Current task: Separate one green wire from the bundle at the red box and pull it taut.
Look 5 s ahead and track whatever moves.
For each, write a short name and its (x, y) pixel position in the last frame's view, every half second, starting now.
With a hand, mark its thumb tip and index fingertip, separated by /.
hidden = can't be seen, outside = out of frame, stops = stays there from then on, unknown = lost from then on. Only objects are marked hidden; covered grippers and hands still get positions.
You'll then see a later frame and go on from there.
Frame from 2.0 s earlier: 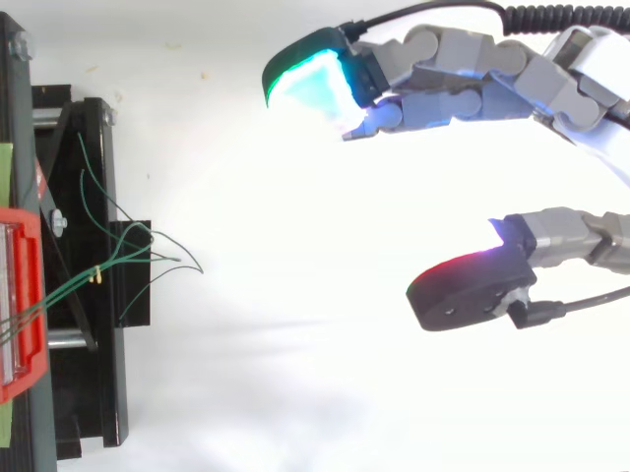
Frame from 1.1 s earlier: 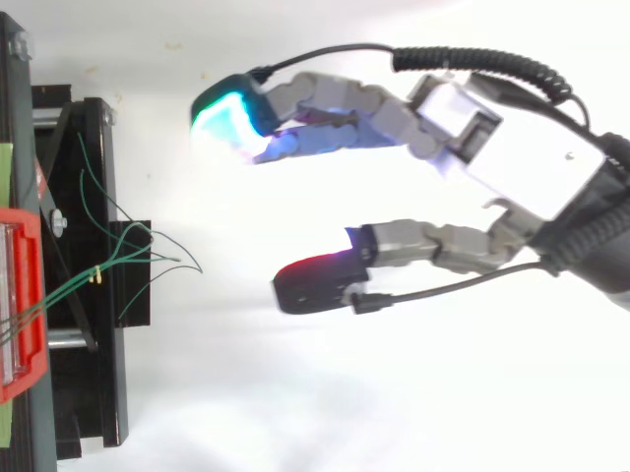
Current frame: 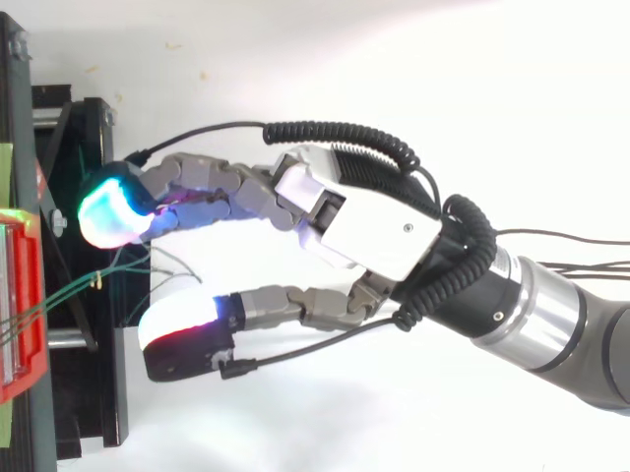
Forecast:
green wire: (110, 274) (110, 312) (109, 332) (107, 351) (116, 340) (122, 333) (162, 320) (157, 307) (160, 308) (157, 303) (156, 311)
bundle of green wires: (97, 272) (99, 311) (99, 332) (98, 352) (112, 336) (118, 328) (140, 324) (150, 300) (152, 304) (151, 299) (150, 306)
five-fingered robot hand: (145, 325)/(99, 241) (134, 383)/(93, 297) (133, 389)/(100, 319) (124, 405)/(90, 349) (117, 407)/(82, 362) (116, 394)/(78, 372) (170, 379)/(137, 353) (135, 378)/(99, 340) (133, 351)/(106, 345) (123, 319)/(101, 341) (122, 333)/(102, 349)

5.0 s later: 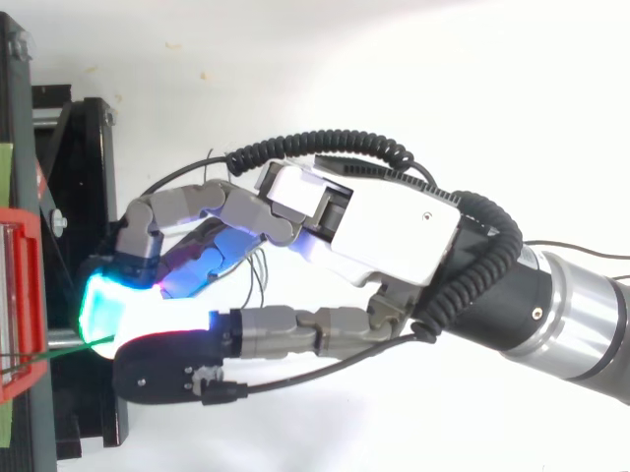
green wire: (156, 311) (162, 339) (162, 353) (165, 359) (168, 358) (174, 359) (185, 362) (190, 365) (191, 372) (192, 386) (196, 383)
bundle of green wires: (150, 306) (154, 332) (154, 346) (153, 355) (154, 363) (163, 367) (183, 372) (194, 372) (194, 375) (197, 383) (197, 383)
five-fingered robot hand: (122, 333)/(102, 349) (128, 372)/(113, 367) (136, 387)/(122, 382) (141, 412)/(126, 384) (140, 407)/(129, 386) (153, 419)/(135, 388) (157, 393)/(152, 388) (172, 402)/(170, 386) (180, 407)/(174, 386) (181, 425)/(171, 391) (175, 424)/(169, 396)

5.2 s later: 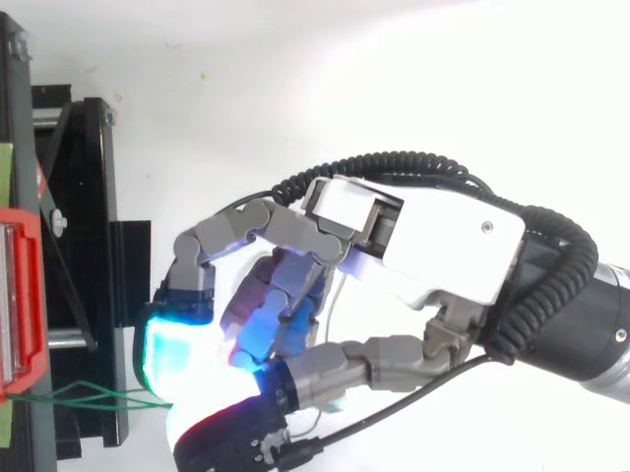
green wire: (197, 382) (203, 382) (207, 382) (207, 380) (206, 363) (205, 356) (206, 374) (207, 398) (208, 402) (206, 400) (205, 398)
bundle of green wires: (197, 383) (195, 385) (194, 385) (194, 383) (189, 367) (182, 360) (181, 375) (181, 392) stops
five-fingered robot hand: (172, 424)/(168, 397) (175, 425)/(172, 399) (177, 427)/(176, 401) (175, 422)/(173, 397) (172, 398)/(175, 371) (169, 395)/(179, 358) (169, 425)/(178, 383) (171, 451)/(179, 412) (165, 447)/(178, 416) (165, 441)/(178, 416) (164, 435)/(178, 416)

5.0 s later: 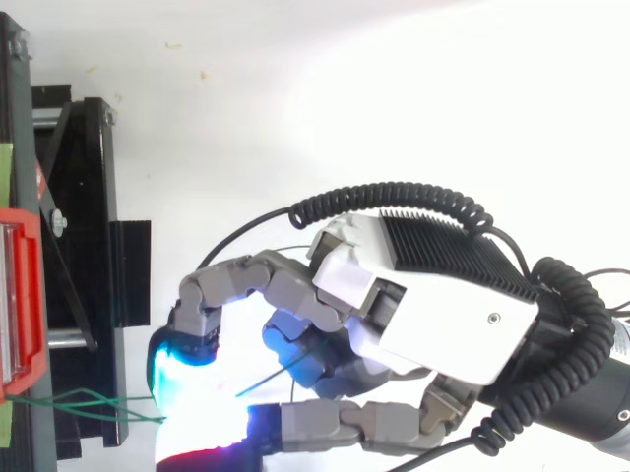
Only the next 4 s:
green wire: (205, 398) (205, 398) (207, 398) (214, 407) (241, 338) (262, 286) (250, 338) (240, 371) (231, 398)
bundle of green wires: (180, 393) (180, 393) (183, 394) (194, 404) (198, 342) (194, 300) (189, 343) (180, 366) (173, 384)
five-fingered robot hand: (164, 435)/(178, 416) (166, 436)/(178, 416) (171, 436)/(184, 418) (202, 443)/(203, 426) (263, 355)/(272, 342) (311, 289)/(325, 280) (304, 349)/(310, 342) (292, 389)/(293, 385) (282, 421)/(279, 419)

